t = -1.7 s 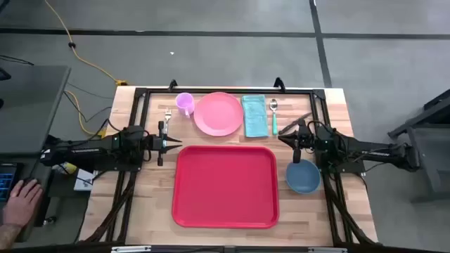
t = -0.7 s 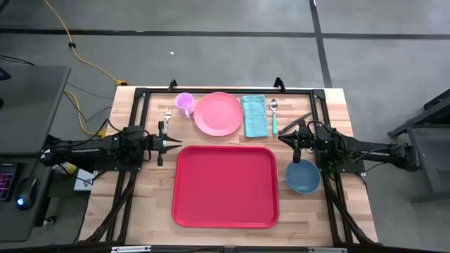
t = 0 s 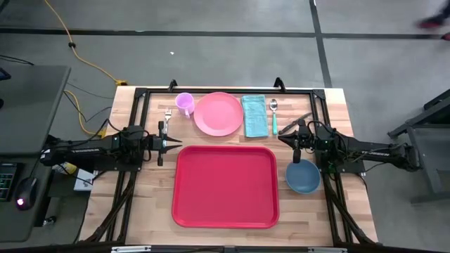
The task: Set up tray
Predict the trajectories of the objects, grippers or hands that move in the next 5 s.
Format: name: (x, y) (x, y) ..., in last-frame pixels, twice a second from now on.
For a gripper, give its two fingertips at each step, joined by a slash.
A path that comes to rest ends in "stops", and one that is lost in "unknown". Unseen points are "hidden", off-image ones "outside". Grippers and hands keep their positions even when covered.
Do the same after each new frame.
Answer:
robot's left gripper: (182, 142)/(182, 146) (182, 142)/(182, 146) (182, 141)/(182, 145) (182, 141)/(182, 145) (182, 141)/(182, 145) (180, 133)/(181, 137) (165, 107)/(167, 111) (150, 102)/(152, 104) (180, 120)/(180, 125) (167, 99)/(175, 110) (170, 97)/(176, 106)
robot's right gripper: (277, 138)/(277, 138) (277, 138)/(277, 138) (277, 138)/(277, 138) (277, 137)/(277, 137) (277, 136)/(277, 136) (279, 131)/(279, 131) (289, 113)/(289, 113) (292, 100)/(292, 100) (287, 106)/(287, 106) (285, 110)/(285, 110) (284, 114)/(284, 114)

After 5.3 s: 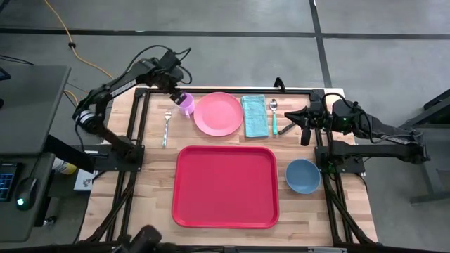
lilac mug: (185, 104) (185, 104) (185, 104) (185, 104) (185, 104) (189, 99) (207, 75) (236, 66) (244, 81) (245, 84) (247, 86)
robot's left gripper: (173, 89)/(180, 96) (173, 90)/(180, 96) (176, 93)/(182, 98) (176, 93)/(182, 99) (179, 96)/(182, 100) (182, 99)/(182, 99) (196, 70)/(196, 71) (228, 63)/(229, 63) (236, 75)/(236, 75) (238, 77)/(238, 77) (243, 81)/(244, 81)
robot's right gripper: (284, 115)/(284, 115) (284, 115)/(284, 115) (284, 115)/(284, 115) (284, 115)/(284, 115) (284, 115)/(284, 115) (284, 115)/(284, 115) (278, 109)/(278, 109) (252, 103)/(252, 103) (247, 104)/(249, 94) (245, 106)/(248, 95) (242, 108)/(244, 99)

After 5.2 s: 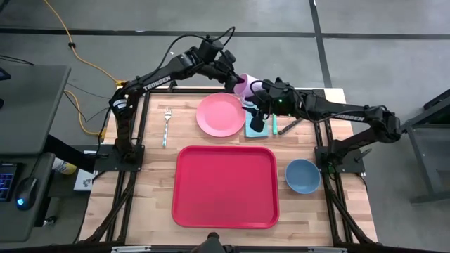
lilac mug: (247, 86) (250, 88) (255, 89) (267, 98) (265, 115) (254, 137) (249, 151) (251, 152) (250, 155) (256, 153) (257, 160)
robot's left gripper: (243, 81)/(243, 81) (243, 81)/(243, 82) (243, 67)/(246, 76) (233, 62)/(236, 72) (236, 64)/(236, 76) (236, 65)/(236, 77) stops
robot's right gripper: (241, 107)/(243, 101) (242, 105)/(242, 104) (245, 106)/(245, 106) (256, 110)/(256, 110) (256, 135)/(256, 135) (244, 160)/(244, 160) (239, 165)/(239, 165) (241, 168)/(242, 168) (242, 175)/(244, 171) (251, 168)/(254, 163) (261, 156)/(264, 151)

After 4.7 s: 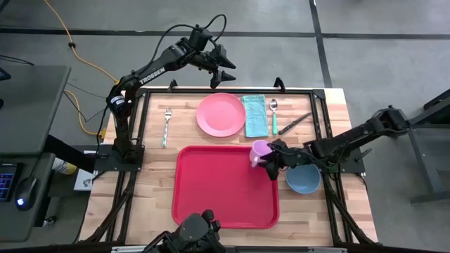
lilac mug: (260, 152) (255, 165) (255, 162) (253, 158) stops
robot's left gripper: (235, 68)/(235, 79) (235, 68)/(235, 79) (234, 68)/(234, 80) (221, 71)/(221, 82) (194, 70)/(197, 77) (187, 94)/(191, 96) (189, 101)/(197, 103) (195, 104)/(203, 105) (196, 107)/(205, 108) (201, 108)/(209, 110) (202, 109)/(206, 110)
robot's right gripper: (256, 163)/(259, 158) (261, 156)/(264, 151) (257, 148)/(260, 143) (254, 132)/(256, 126) (267, 105)/(272, 98) (268, 105)/(272, 97) (266, 110)/(269, 101) (264, 113)/(267, 104) stops

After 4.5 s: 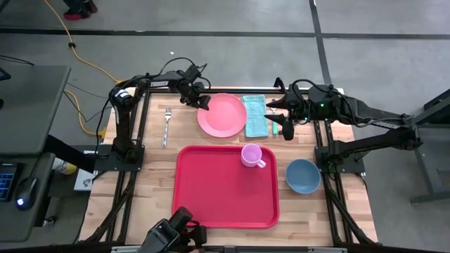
pink plate: (222, 115) (223, 115) (224, 116) (222, 110) (213, 101) (195, 120) (177, 141) (184, 165) (203, 181) (220, 192) (235, 197)
robot's left gripper: (201, 108)/(209, 110) (202, 109)/(206, 110) (207, 110)/(208, 110) (203, 97)/(203, 97) (194, 86)/(194, 86) (175, 101)/(175, 101) (155, 121)/(155, 121) (168, 147)/(168, 147) (186, 165)/(186, 165) (205, 175)/(205, 176) (221, 179)/(221, 179)

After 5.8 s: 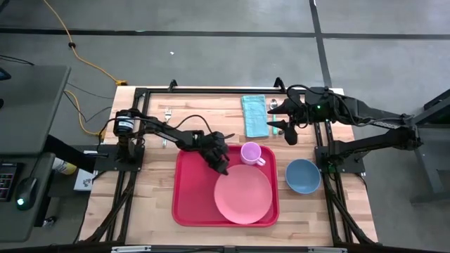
robot's left gripper: (227, 175)/(227, 175) (225, 175)/(226, 175) (230, 172)/(231, 174) (230, 170)/(233, 174) (233, 164)/(235, 168) (228, 147)/(230, 151) (195, 110)/(199, 118) (157, 101)/(163, 108) (150, 113)/(155, 120) (147, 113)/(151, 121) (147, 113)/(151, 121)
robot's right gripper: (267, 123)/(268, 114) (267, 122)/(268, 113) (267, 122)/(268, 113) (267, 122)/(268, 113) (267, 122)/(268, 113) (267, 123)/(268, 114) (268, 122)/(269, 113) (299, 102)/(304, 94) (307, 125)/(310, 118) (299, 160)/(304, 154) (287, 169)/(294, 166)

